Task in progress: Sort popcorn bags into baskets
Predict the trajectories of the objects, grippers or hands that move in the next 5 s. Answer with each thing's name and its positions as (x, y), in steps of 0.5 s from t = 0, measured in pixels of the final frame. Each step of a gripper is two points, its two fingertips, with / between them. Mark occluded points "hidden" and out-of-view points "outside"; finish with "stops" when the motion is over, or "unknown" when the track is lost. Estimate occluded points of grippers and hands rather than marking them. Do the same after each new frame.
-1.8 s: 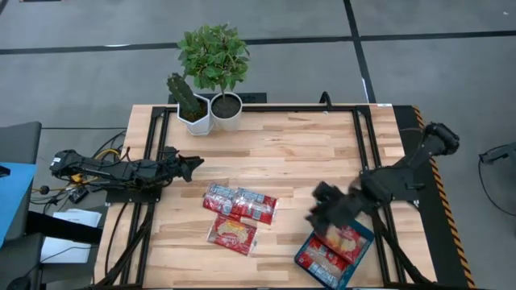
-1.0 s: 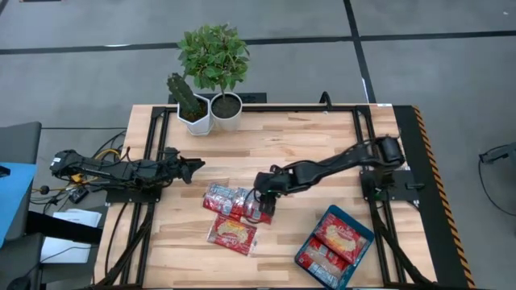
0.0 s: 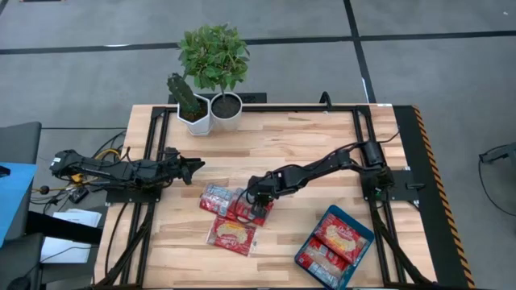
red and silver popcorn bag: (250, 208) (262, 214) (274, 219) (288, 228) (311, 247) (329, 263) (326, 265) stops
robot's right gripper: (259, 200)/(259, 200) (256, 193)/(256, 192) (266, 194)/(266, 194) (301, 225)/(301, 225) (329, 250)/(329, 250) (334, 259)/(334, 259) (334, 260)/(334, 260) (327, 257)/(329, 254) (326, 269)/(327, 267) (319, 266)/(319, 265) (266, 225)/(266, 222)

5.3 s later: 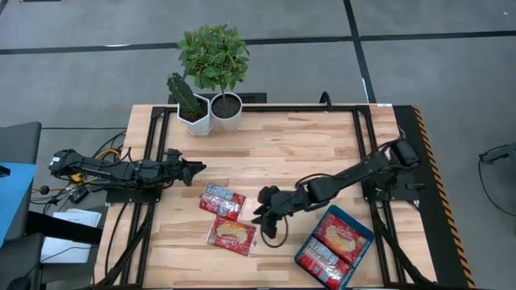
red and yellow popcorn bag: (232, 236) (232, 236) (237, 234) (243, 231) (255, 232) (293, 246) (317, 259) stops
robot's right gripper: (252, 224)/(254, 216) (240, 237)/(244, 222) (246, 235)/(249, 223) (251, 233)/(251, 231) (260, 231)/(260, 230) (308, 250)/(309, 249) (340, 266)/(341, 265) (337, 268)/(340, 265) (336, 272)/(341, 267) (322, 264)/(329, 252) (323, 267)/(331, 255)

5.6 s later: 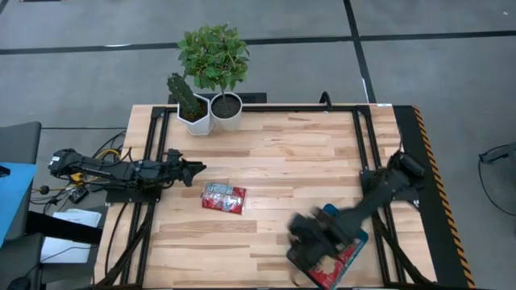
red and silver popcorn bag: (223, 198) (223, 198) (222, 198) (223, 198) (228, 198) (232, 198) (231, 197) (235, 198) (240, 200) stops
robot's right gripper: (294, 245)/(301, 233) (237, 199)/(242, 187) (230, 197)/(234, 185) (238, 196)/(239, 194) (241, 194)/(241, 194) (241, 200)/(244, 195) (245, 205)/(251, 196) (252, 202)/(252, 202) (255, 201)/(255, 200) (249, 211)/(257, 198) (257, 209)/(259, 208)

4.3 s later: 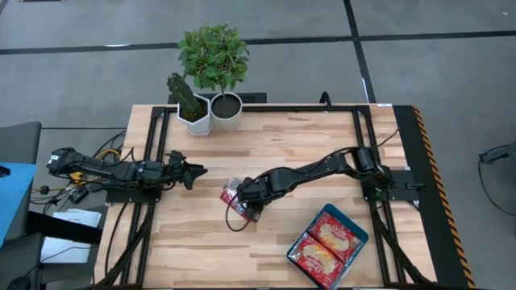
robot's left gripper: (205, 166)/(207, 169) (205, 166)/(208, 169) (205, 165)/(208, 169) (206, 169)/(208, 171) (211, 179)/(215, 181) (219, 191)/(223, 193) (224, 201)/(227, 204) (226, 203)/(229, 206) (233, 203)/(236, 207) stops
robot's right gripper: (252, 207)/(257, 198) (254, 213)/(260, 204) (259, 207)/(259, 207) (261, 208)/(262, 207) (265, 220)/(270, 213) (264, 220)/(273, 211) (260, 209)/(269, 203) (257, 213)/(266, 206) (259, 215)/(262, 212) (259, 212)/(259, 212) (253, 214)/(259, 209)

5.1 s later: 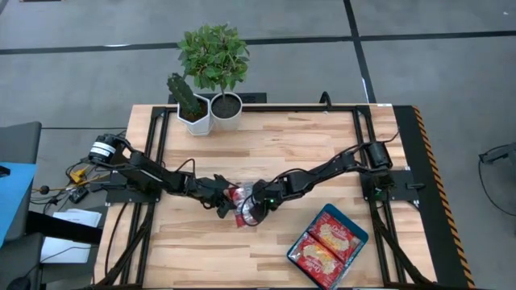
red and silver popcorn bag: (246, 205) (246, 204) (249, 203) (273, 205) (323, 225) (326, 231) (329, 236) (332, 240) stops
robot's left gripper: (236, 204)/(239, 208) (236, 204)/(238, 207) (236, 208)/(238, 211) (234, 209)/(236, 212) (232, 208)/(233, 212) (232, 207)/(234, 210) (232, 207)/(233, 210) (234, 208)/(234, 212) (224, 183)/(220, 186) (204, 172)/(200, 179) (202, 183)/(197, 188)
robot's right gripper: (252, 214)/(258, 208) (247, 214)/(251, 211) (251, 211)/(251, 211) (277, 210)/(277, 210) (337, 231)/(337, 231) (349, 243)/(349, 242) (351, 245)/(350, 240) (347, 244)/(348, 230) (333, 219)/(333, 209) (330, 174)/(325, 159) (336, 174)/(331, 162)

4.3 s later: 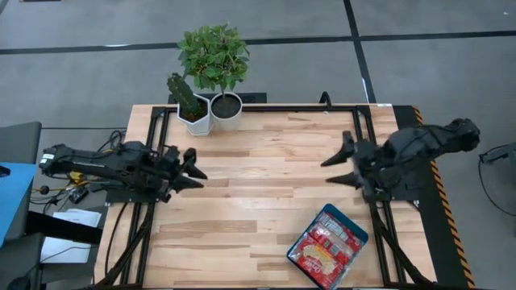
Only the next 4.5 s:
robot's right gripper: (328, 184)/(322, 168) (333, 173)/(328, 161) (336, 179)/(330, 167) (327, 185)/(323, 175) stops

